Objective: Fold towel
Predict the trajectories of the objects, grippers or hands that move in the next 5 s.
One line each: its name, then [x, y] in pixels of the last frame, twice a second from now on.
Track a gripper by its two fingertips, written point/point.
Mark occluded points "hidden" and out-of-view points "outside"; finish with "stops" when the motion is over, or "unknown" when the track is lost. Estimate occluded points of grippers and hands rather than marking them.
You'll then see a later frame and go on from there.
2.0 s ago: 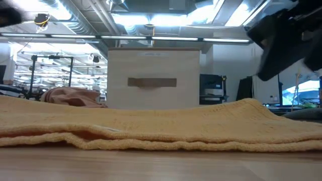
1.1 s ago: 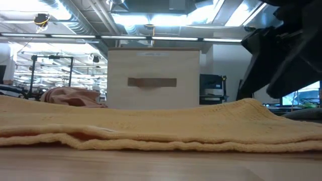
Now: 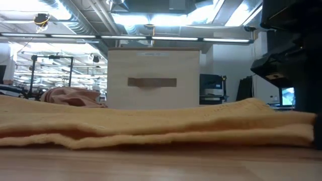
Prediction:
yellow towel: [158, 124] [158, 78] [146, 80] [144, 91] [146, 100] [148, 102] [153, 107] [157, 112] [159, 120] [161, 125] [161, 125]
robot's left gripper: outside outside [22, 3]/[22, 3] [51, 42]/[51, 42] [42, 65]/[42, 65] outside outside outside outside outside [7, 115]/outside
robot's right gripper: [321, 158]/[307, 153] [288, 19]/[285, 20] [242, 31]/[242, 31] [226, 49]/[227, 48] [222, 73]/[222, 73] [254, 70]/[253, 71] [270, 106]/[269, 106] [285, 109]/[282, 109] [308, 108]/[294, 111] outside/[299, 99] [218, 124]/[205, 122]

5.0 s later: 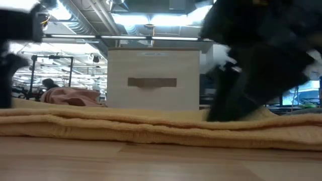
yellow towel: [161, 125] [163, 128] [164, 129] [164, 129] [164, 129] [163, 126] [164, 124] [169, 112] [143, 110] [146, 115] [129, 105]
robot's left gripper: [7, 115]/outside [65, 70]/[57, 65] [132, 94]/[129, 92] [129, 103]/[125, 103] [158, 86]/[155, 82] [168, 137]/[167, 142] [169, 133]/[168, 138] [169, 133]/[168, 138] [170, 127]/[168, 132] [104, 125]/[98, 129] [162, 119]/[162, 120]
robot's right gripper: [218, 124]/[205, 122] [270, 76]/[247, 87] outside/[303, 87] [300, 108]/[304, 127] [293, 116]/[302, 139] [296, 125]/[309, 148] [247, 113]/[256, 127] [226, 71]/[228, 75] [184, 74]/[186, 77] [187, 79]/[188, 81] [163, 46]/[164, 48]

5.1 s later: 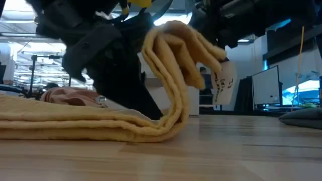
yellow towel: [126, 103] [128, 104] [131, 107] [127, 110] [128, 110] [127, 112] [123, 111] [111, 116] [109, 119] [105, 124] [116, 123]
robot's left gripper: [160, 116]/[160, 117] [71, 119]/[64, 123] [114, 126]/[110, 128] [62, 93]/[51, 89] [63, 130]/[54, 134] [59, 128]/[49, 130] [45, 81]/[33, 75] [66, 12]/outside [96, 47]/[92, 39] [42, 123]/[35, 125] [67, 63]/[61, 58]
robot's right gripper: [163, 48]/[164, 51] [165, 52]/[166, 55] [137, 47]/[138, 50] [133, 65]/[134, 68] [114, 36]/[116, 40] [108, 64]/[110, 67] [101, 51]/[110, 69] [91, 26]/[103, 55] [103, 13]/[113, 43] [146, 128]/[151, 126] [178, 75]/[176, 83]

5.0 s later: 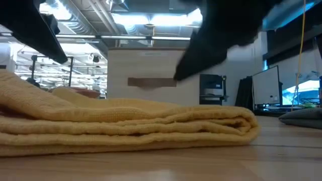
yellow towel: [116, 123] [162, 123] [257, 123] [259, 122] [259, 116] [259, 114] [257, 114] [257, 114] [255, 113] [251, 112] [251, 112]
robot's left gripper: [67, 63]/[61, 58] [54, 124]/[49, 125] [74, 68]/[62, 55] [84, 69]/[77, 61] [80, 71]/[73, 63] [81, 70]/[73, 62] [81, 70]/[74, 62] [79, 69]/[72, 61] [80, 69]/[73, 61] [80, 69]/[72, 61] [82, 49]/[78, 43]
robot's right gripper: [178, 75]/[176, 83] [201, 137]/[194, 129] [223, 77]/[216, 73] [244, 127]/[235, 120] [241, 122]/[235, 114] [247, 118]/[242, 108] [242, 105]/[240, 100] [253, 107]/[250, 100] [253, 124]/[250, 114] [248, 109]/[244, 99] [241, 68]/[233, 73]

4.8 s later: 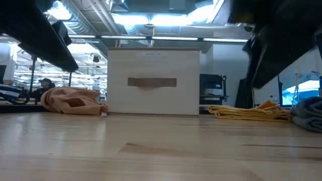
pink towel: [72, 102] [72, 102] [72, 102] [72, 102] [70, 96] [79, 86] [92, 94] [96, 94] [99, 94] [124, 86] [157, 94]
robot's left gripper: [78, 67]/[70, 58] [70, 63]/[71, 64] [67, 89]/[70, 94] [68, 98]/[71, 103] [80, 69]/[80, 69] outside [155, 28]/[155, 27] [153, 33]/[152, 33] [151, 29]/[151, 29] outside [100, 57]/[93, 43]
robot's right gripper: [254, 89]/[247, 89] [235, 86]/[226, 87] [239, 88]/[226, 88] [240, 88]/[226, 87] [242, 84]/[226, 85] [241, 77]/[225, 80] [250, 73]/[231, 82] [160, 2]/[166, 17] [156, 47]/[161, 53] [180, 49]/[180, 49] [246, 49]/[246, 49]

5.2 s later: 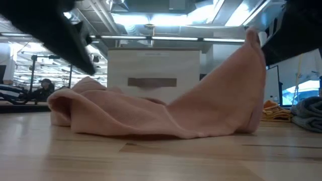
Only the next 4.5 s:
pink towel: [169, 102] [171, 101] [173, 99] [177, 98] [180, 99] [183, 99] [157, 84] [147, 85] [142, 90] [137, 95]
robot's left gripper: [92, 72]/[83, 66] [56, 116]/[45, 120] [138, 53]/[140, 54] [65, 42]/[60, 36] [46, 102]/[38, 100] [86, 122]/[85, 125] [33, 66]/[33, 66] outside [67, 46]/[66, 44] [93, 21]/[89, 5]
robot's right gripper: [247, 68]/[247, 68] [245, 68]/[245, 68] [244, 67]/[244, 67] [246, 68]/[246, 68] [245, 65]/[244, 65] [244, 65]/[244, 65] [244, 53]/[243, 53] [242, 1]/[242, 1] [252, 59]/[252, 59] [253, 62]/[253, 62]

